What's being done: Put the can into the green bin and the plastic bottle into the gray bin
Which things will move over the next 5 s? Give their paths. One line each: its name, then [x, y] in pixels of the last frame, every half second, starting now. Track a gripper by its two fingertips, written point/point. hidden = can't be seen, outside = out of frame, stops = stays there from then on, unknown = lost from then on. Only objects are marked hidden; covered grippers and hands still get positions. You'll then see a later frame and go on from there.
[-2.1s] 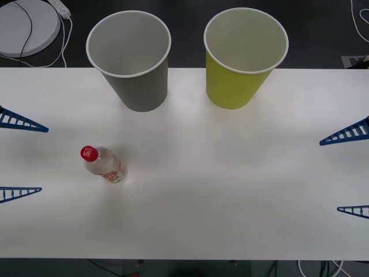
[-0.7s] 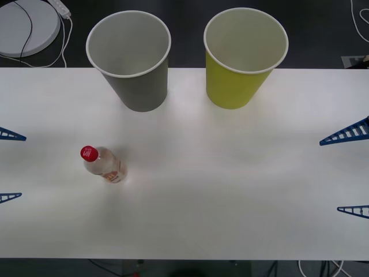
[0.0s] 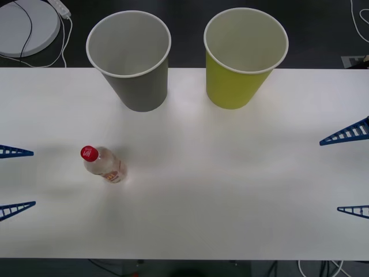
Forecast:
clear plastic bottle with red cap: [105, 165] [105, 165] [105, 165] [105, 165] [105, 165] [105, 165] [105, 165] [105, 165] [104, 164] [101, 163] [87, 161]
robot's left gripper: [34, 202]/[33, 156] [50, 202]/[44, 159] [63, 199]/[53, 159] [79, 195]/[67, 156] [97, 187]/[84, 149] [111, 182]/[98, 145] [121, 178]/[107, 143] [123, 174]/[110, 145] [117, 163]/[114, 156] [115, 162]/[112, 155] [102, 159]/[98, 152]

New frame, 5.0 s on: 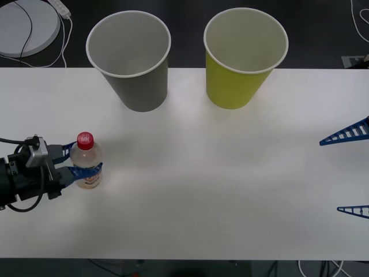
clear plastic bottle with red cap: [87, 161] [68, 158] [50, 150] [30, 138] [17, 123] [6, 109] [1, 94] [0, 82] [0, 67] [0, 52] [14, 35]
robot's left gripper: [102, 159]/[98, 152] [85, 156]/[82, 148] [69, 148]/[65, 140] [48, 136]/[45, 129] [36, 121]/[32, 114] [23, 106]/[19, 99] [8, 95]/[4, 88] [6, 84]/[2, 77] [10, 71]/[7, 64] [16, 56]/[13, 49] [28, 40]/[25, 33]

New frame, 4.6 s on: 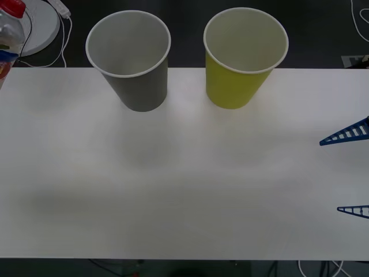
clear plastic bottle with red cap: [0, 49] [17, 32] [35, 15] [54, 1] [77, 0] [100, 0] [110, 0] [134, 44] [144, 66] [144, 70] [143, 71]
robot's left gripper: [18, 53]/[15, 46] [31, 37]/[28, 30] [47, 15]/[45, 9] [74, 4]/outside outside outside outside [132, 4]/outside [133, 5]/outside [129, 8]/outside [113, 21]/outside

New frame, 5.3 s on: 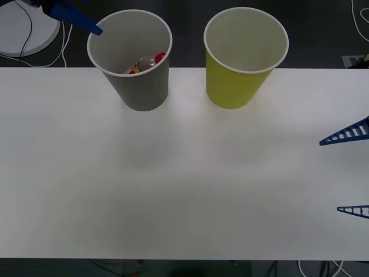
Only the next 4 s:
robot's left gripper: [98, 33]/[88, 4] [78, 53]/[72, 23] [74, 66]/[68, 34] [73, 81]/[65, 46] [69, 106]/[62, 67] [65, 139]/[63, 95] [56, 162]/[61, 113] [55, 167]/[60, 117] [54, 171]/[59, 120]

